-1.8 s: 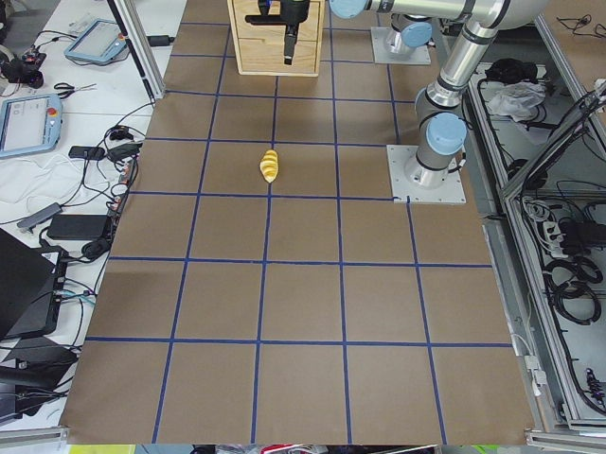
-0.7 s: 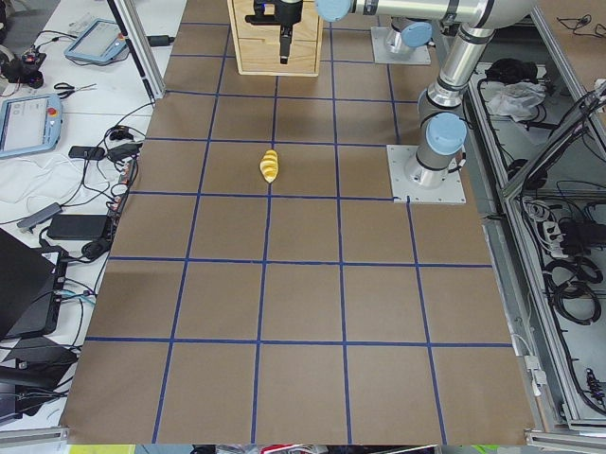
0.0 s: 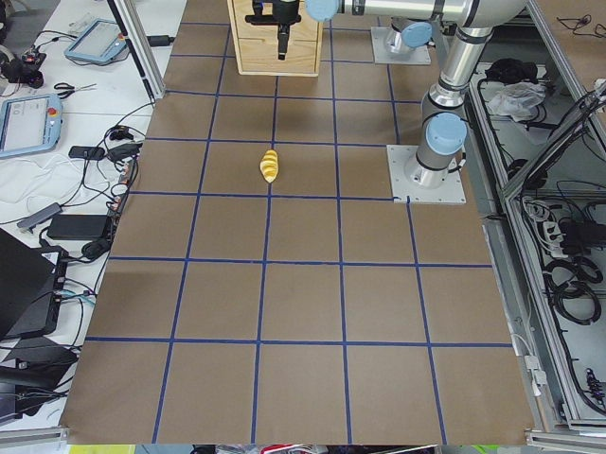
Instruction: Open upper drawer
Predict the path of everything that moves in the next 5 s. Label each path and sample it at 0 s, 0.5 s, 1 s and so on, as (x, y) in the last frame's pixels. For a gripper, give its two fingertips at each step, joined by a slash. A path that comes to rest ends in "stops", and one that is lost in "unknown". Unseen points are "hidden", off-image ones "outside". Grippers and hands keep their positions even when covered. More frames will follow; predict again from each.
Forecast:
black robot gripper: (281, 60)/(281, 53) (280, 51)/(280, 44) (278, 43)/(278, 36) (278, 42)/(278, 35) (277, 42)/(277, 35) (276, 43)/(276, 36) (275, 44)/(275, 37) (272, 47)/(273, 41) (269, 53)/(270, 47) (265, 60)/(266, 53) (263, 67)/(263, 60)

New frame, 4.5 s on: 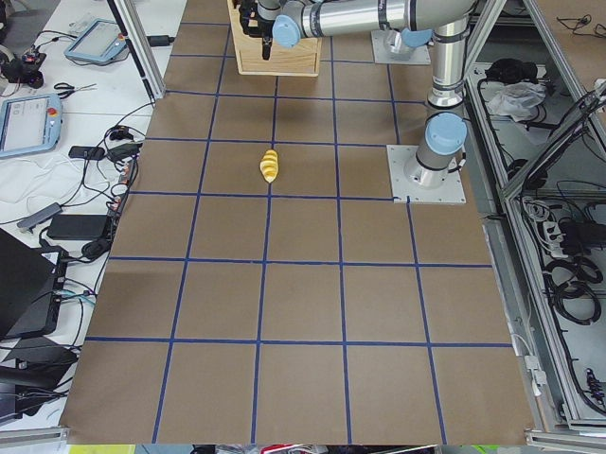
wooden drawer with black handle: (275, 27) (275, 33) (274, 37) (274, 40) stops
black robot gripper: (265, 60)/(266, 53) (263, 67)/(263, 60) (262, 72)/(263, 65) (262, 76)/(263, 70) (262, 78)/(263, 71) (263, 78)/(264, 71) (268, 75)/(269, 68) (277, 69)/(277, 62) (285, 63)/(285, 56) stops

